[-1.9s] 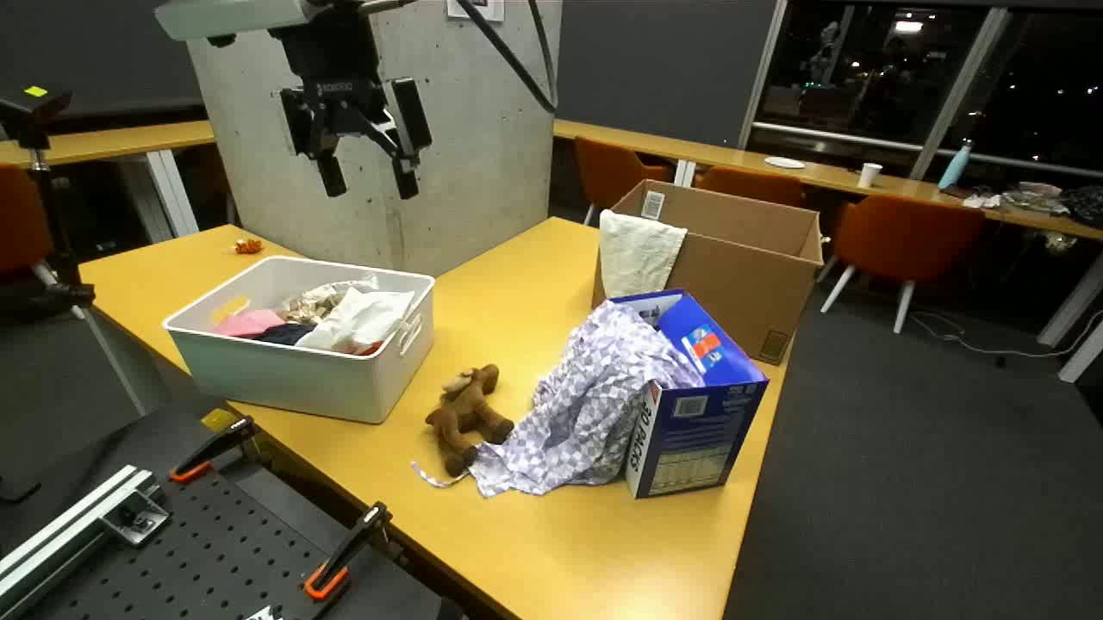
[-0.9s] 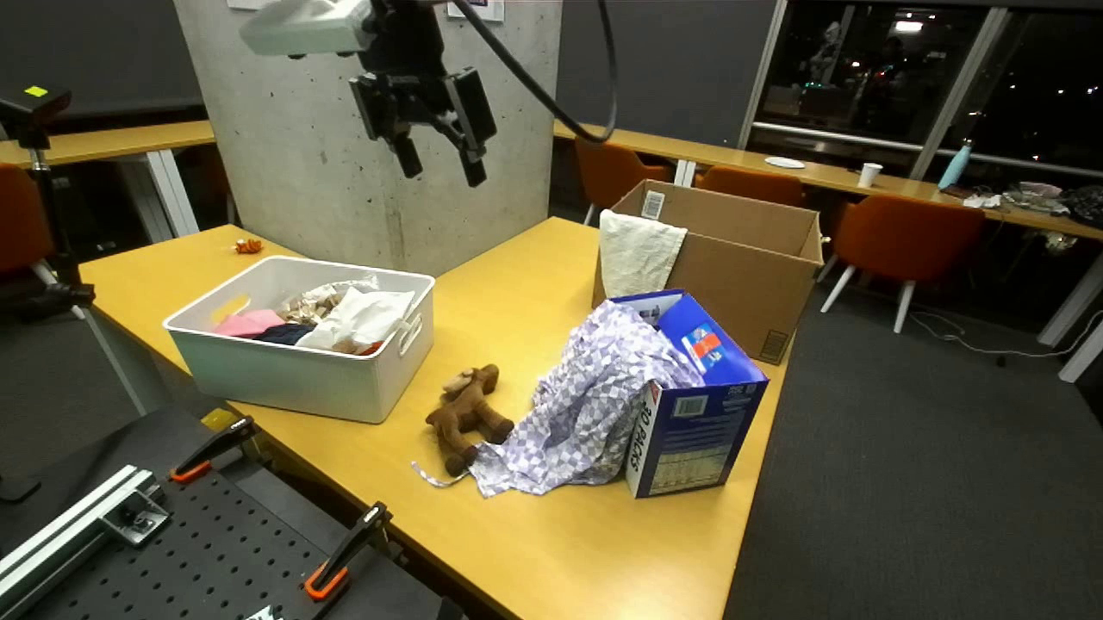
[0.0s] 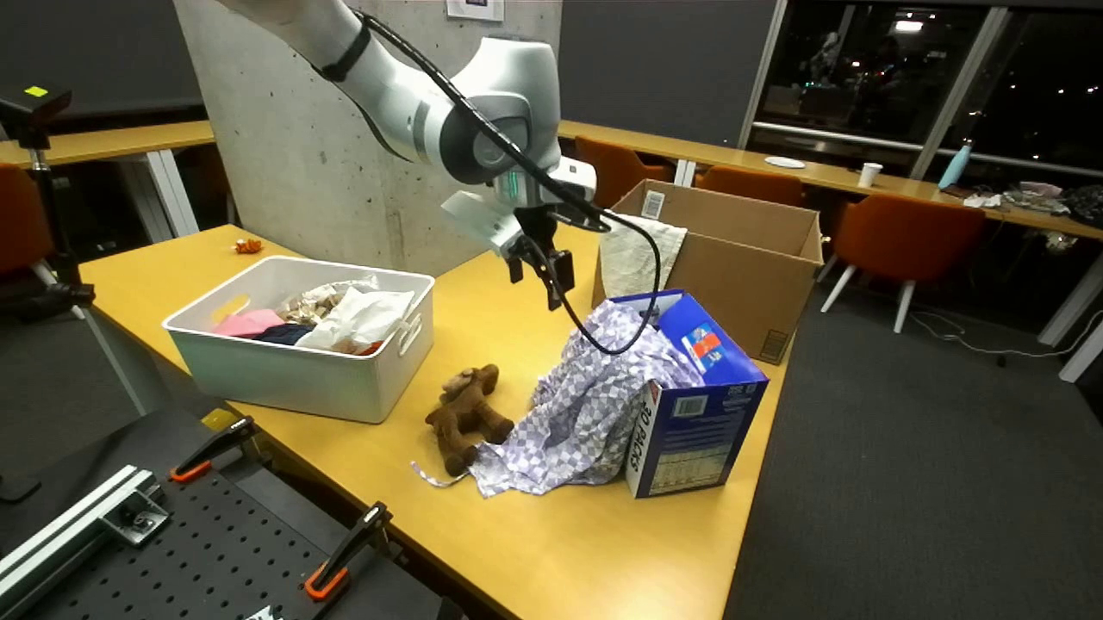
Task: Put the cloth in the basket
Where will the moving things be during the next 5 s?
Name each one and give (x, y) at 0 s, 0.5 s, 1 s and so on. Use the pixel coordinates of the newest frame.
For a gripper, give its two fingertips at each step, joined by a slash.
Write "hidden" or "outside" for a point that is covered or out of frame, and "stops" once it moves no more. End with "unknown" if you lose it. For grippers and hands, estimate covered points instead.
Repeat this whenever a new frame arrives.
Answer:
purple and white patterned cloth: (584, 403) (584, 403) (584, 403) (584, 403) (584, 404) (583, 403) (582, 391) (568, 356) (455, 348) (465, 359) (457, 377)
gripper: (554, 306)/(518, 282) (568, 346)/(541, 317) (601, 366)/(579, 333) (622, 349)/(599, 319) (620, 363)/(602, 340) (612, 340)/(607, 333) (599, 308)/(598, 307) (548, 231)/(547, 230) (454, 181)/(453, 180) (463, 213)/(462, 212) (431, 250)/(429, 249)

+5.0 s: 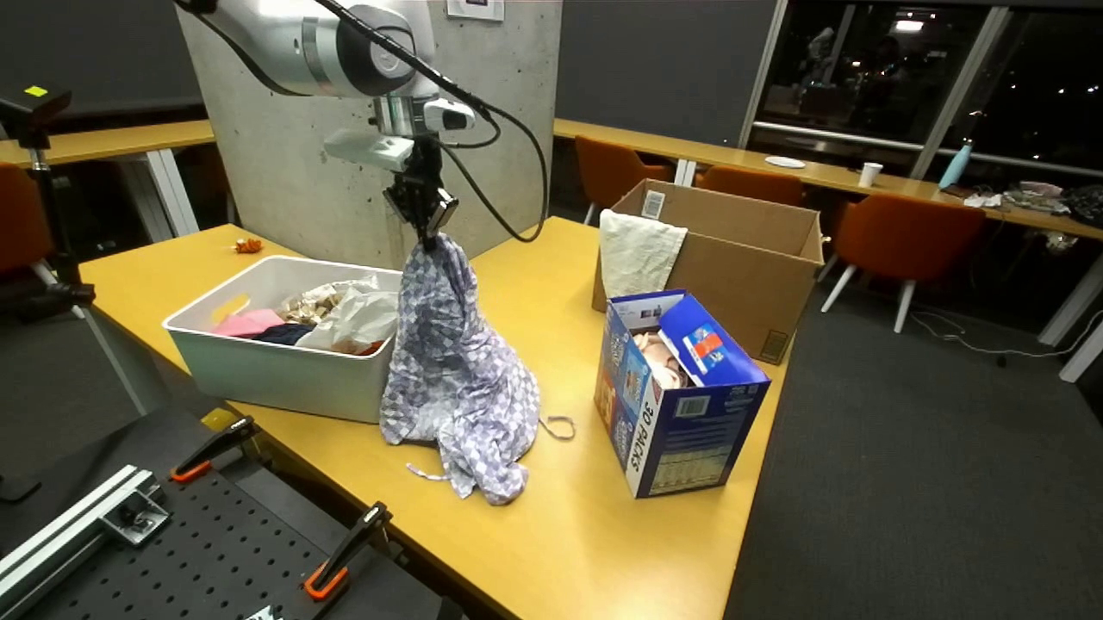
purple and white patterned cloth: (457, 377) (465, 410) (465, 412) (465, 412) (465, 412) (465, 412) (468, 414) (473, 411) (478, 402) (479, 397) (479, 394)
gripper: (431, 250)/(429, 249) (435, 283)/(420, 279) (464, 330)/(425, 315) (492, 356)/(449, 340) (493, 353)/(451, 338) (478, 388)/(439, 370) (487, 417)/(451, 398) (496, 414)/(465, 398) (492, 408)/(480, 402) (498, 402)/(498, 402) (488, 390)/(488, 390)

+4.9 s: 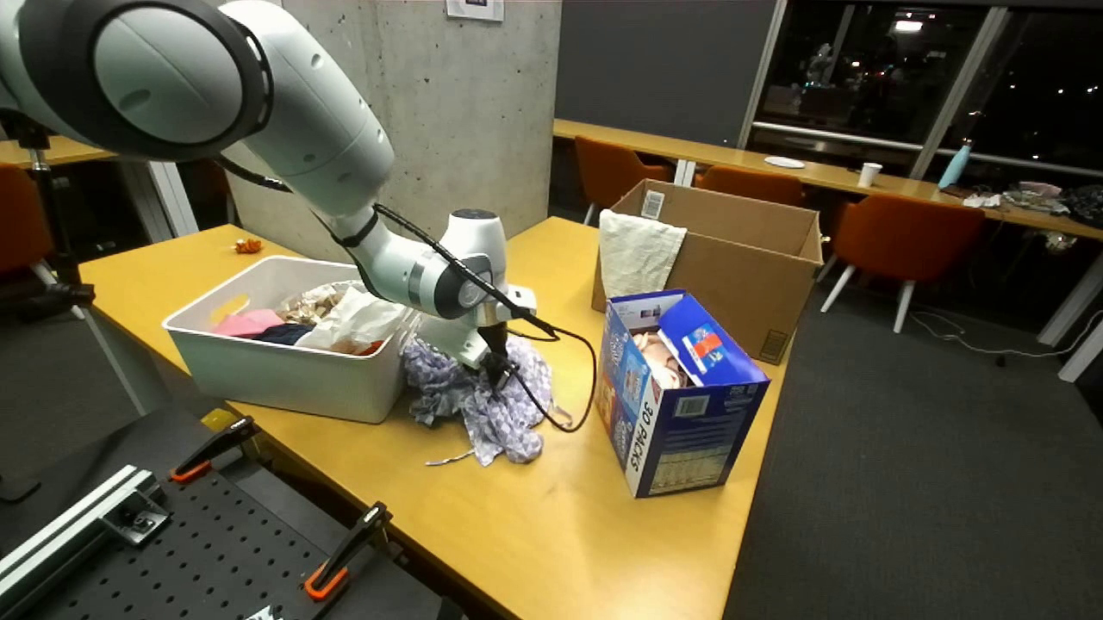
purple and white patterned cloth: (479, 393) (478, 397) (478, 404) (479, 414) (479, 417) (464, 419) (459, 419) (458, 412) (456, 403) (451, 392) (454, 386)
gripper: (493, 395)/(493, 395) (483, 391)/(483, 391) (495, 395)/(495, 395) (499, 393)/(494, 389) (516, 412)/(493, 396) (479, 431)/(449, 407) (469, 437)/(453, 421) (463, 420)/(462, 420) (466, 385)/(466, 385) (464, 351)/(464, 351) (470, 326)/(470, 326)

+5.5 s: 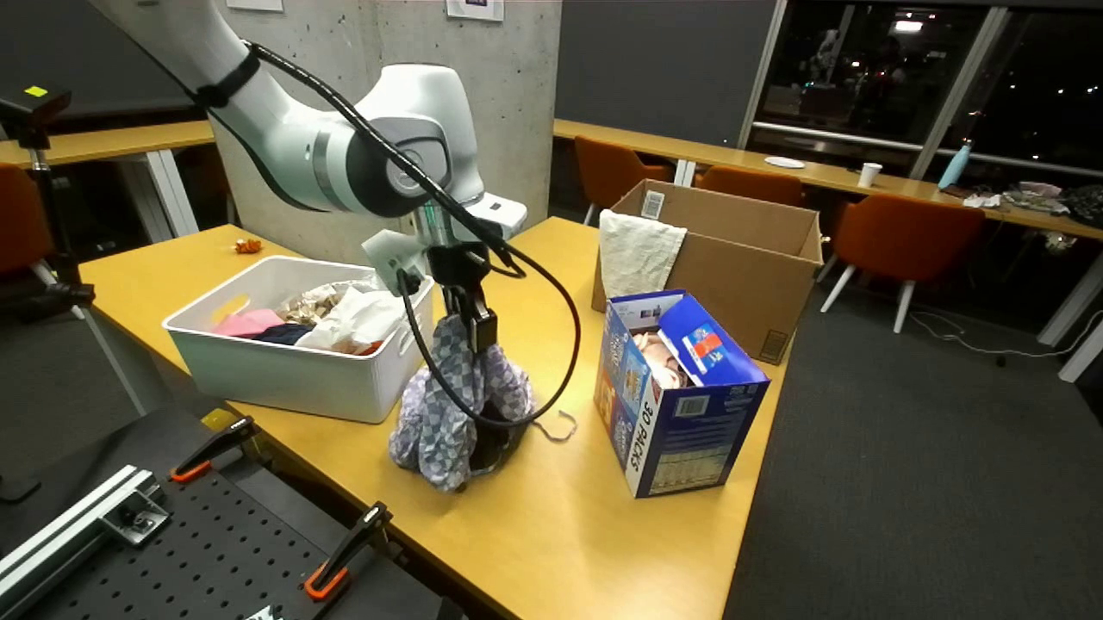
purple and white patterned cloth: (457, 406) (462, 431) (467, 455) (467, 455) (474, 452) (486, 444) (491, 436) (486, 427) (496, 380) (477, 277) (389, 221)
gripper: (480, 354)/(480, 354) (488, 388)/(476, 374) (491, 384)/(466, 358) (478, 415)/(453, 389) (489, 432)/(464, 407) (503, 424)/(482, 407) (498, 412)/(493, 408) (488, 390)/(488, 390) (499, 338)/(499, 338) (488, 230)/(488, 230) (379, 151)/(379, 151)

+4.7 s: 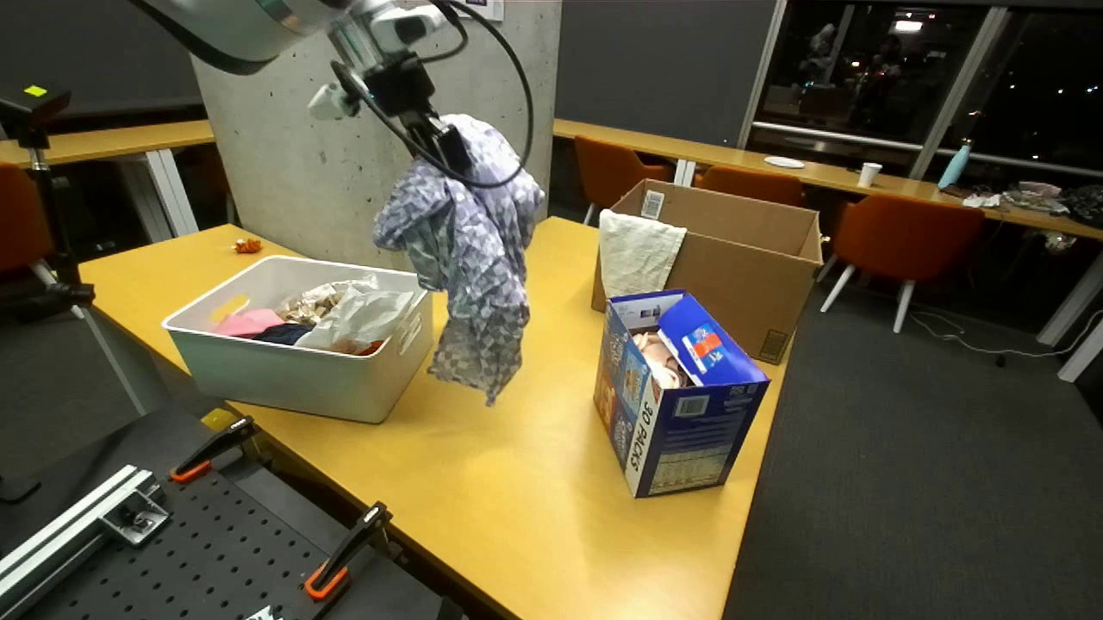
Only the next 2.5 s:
purple and white patterned cloth: (469, 241) (357, 217) (369, 272) (361, 288) (353, 304) (352, 305)
gripper: (462, 191)/(462, 191) (345, 157)/(345, 157) (367, 228)/(367, 228) (357, 294)/(357, 294) (344, 301)/(331, 304) (331, 263)/(313, 269)

